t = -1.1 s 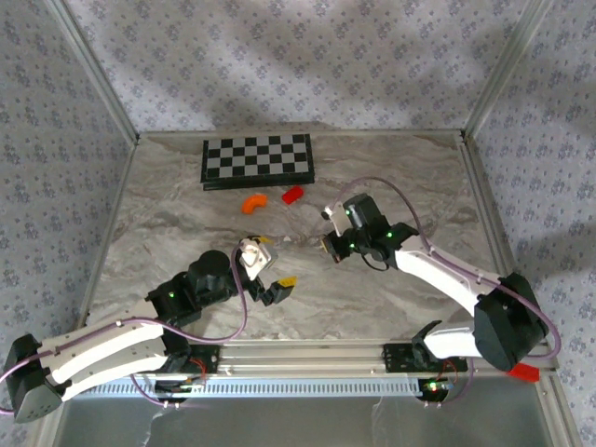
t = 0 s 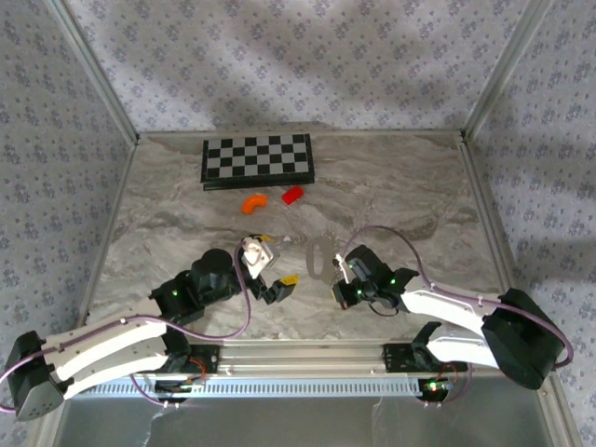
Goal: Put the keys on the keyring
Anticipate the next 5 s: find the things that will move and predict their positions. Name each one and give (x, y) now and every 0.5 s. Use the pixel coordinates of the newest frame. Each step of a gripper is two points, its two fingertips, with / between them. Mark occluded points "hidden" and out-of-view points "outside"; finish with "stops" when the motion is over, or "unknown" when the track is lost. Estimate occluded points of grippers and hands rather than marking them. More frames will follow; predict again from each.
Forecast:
robot's left gripper: (274, 244)/(296, 274) (275, 243)/(297, 273) (274, 242)/(296, 272) (269, 240)/(294, 267) (232, 228)/(267, 237) (198, 232)/(234, 234) (171, 230)/(209, 227) (156, 239)/(191, 233) (159, 225)/(192, 219) (159, 219)/(192, 213) (160, 220)/(192, 214)
robot's right gripper: (335, 292)/(336, 292) (333, 298)/(333, 298) (333, 302)/(338, 300) (337, 292)/(353, 286) (350, 270)/(380, 262) (393, 238)/(430, 240) (395, 244)/(432, 243) (397, 248)/(433, 248) (403, 239)/(438, 242) (402, 225)/(435, 228) (398, 215)/(431, 217)

